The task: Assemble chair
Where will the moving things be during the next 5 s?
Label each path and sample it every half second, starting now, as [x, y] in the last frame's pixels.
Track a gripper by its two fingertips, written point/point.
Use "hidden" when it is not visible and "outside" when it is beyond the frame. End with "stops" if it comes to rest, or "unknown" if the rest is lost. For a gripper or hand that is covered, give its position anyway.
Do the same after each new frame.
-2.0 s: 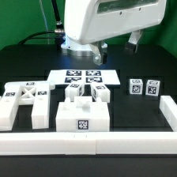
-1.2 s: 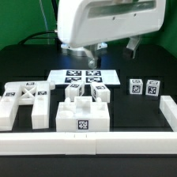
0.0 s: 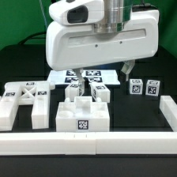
white chair seat: [83, 116] [83, 116] [83, 116] [82, 116] [82, 117] [82, 117] [112, 119] [138, 122] [141, 123] stops
gripper: [87, 88]/[118, 82] [84, 95]/[116, 90] [86, 115]/[116, 110] [92, 117]/[110, 114] [100, 116]/[102, 116] [101, 116]/[103, 116] [135, 122]/[136, 121] [161, 127]/[163, 127] [151, 121]/[164, 120] [134, 95]/[166, 92] [128, 93]/[160, 89]

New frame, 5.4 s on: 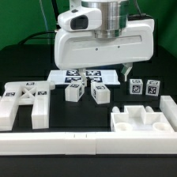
white chair leg: [100, 92] [100, 92] [100, 92] [100, 92] [100, 92] [100, 92] [101, 92] [111, 84] [118, 75] [122, 73] [122, 74]
gripper: [94, 85]/[123, 81] [92, 85]/[120, 81] [91, 86]/[119, 83] [87, 90]/[114, 86] [85, 94]/[112, 90] [86, 96]/[113, 91] [94, 96]/[107, 94] [102, 91]/[114, 88] [112, 76]/[124, 74] [115, 73]/[129, 70] [115, 73]/[130, 70]

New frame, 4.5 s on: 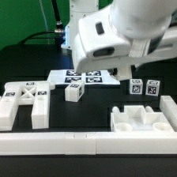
white chair seat: [141, 123] [141, 123] [141, 123] [141, 123] [141, 123] [141, 123] [141, 123] [142, 123] [143, 123] [145, 123] [145, 123]
white chair leg: [122, 73] [122, 74] [125, 77] [129, 80] [144, 87] [158, 95] [167, 101] [168, 104] [169, 108] [170, 111] [170, 111]
gripper: [115, 73]/[129, 70] [115, 73]/[130, 70] [123, 66]/[139, 64] [123, 70]/[139, 68] [138, 78]/[154, 76] [152, 80]/[169, 79] [160, 86]/[175, 85] [160, 91]/[175, 89] [161, 96]/[175, 95] [164, 97]/outside [154, 98]/outside

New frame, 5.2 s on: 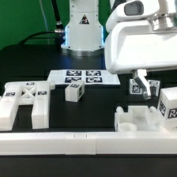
white chair seat: [145, 123] [145, 123] [145, 123] [145, 123] [145, 123] [145, 123] [146, 123] [149, 122] stops
white chair leg: [170, 111] [170, 111] [170, 111] [170, 111] [170, 111] [170, 111] [172, 111] [173, 109] stops
gripper: [154, 98]/outside [159, 80]/outside [153, 87]/outside [150, 90]/outside [147, 96]/outside [162, 101]/outside [166, 100]/outside [167, 97]/outside [166, 96]/outside [158, 94]/outside [154, 97]/outside

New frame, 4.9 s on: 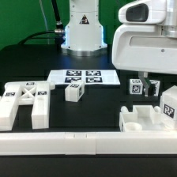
gripper: [154, 96]/outside [157, 99]/outside [159, 103]/outside [169, 102]/outside [167, 101]/outside [166, 99]/outside [165, 98]/outside [169, 97]/outside [170, 95]/outside [161, 94]/outside [156, 96]/outside

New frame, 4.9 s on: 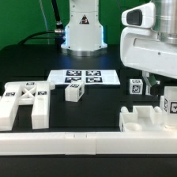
gripper: [157, 96]/outside [155, 99]/outside [154, 101]/outside [164, 101]/outside [165, 100]/outside [168, 99]/outside [168, 99]/outside [158, 95]/outside [153, 97]/outside [155, 100]/outside [165, 100]/outside

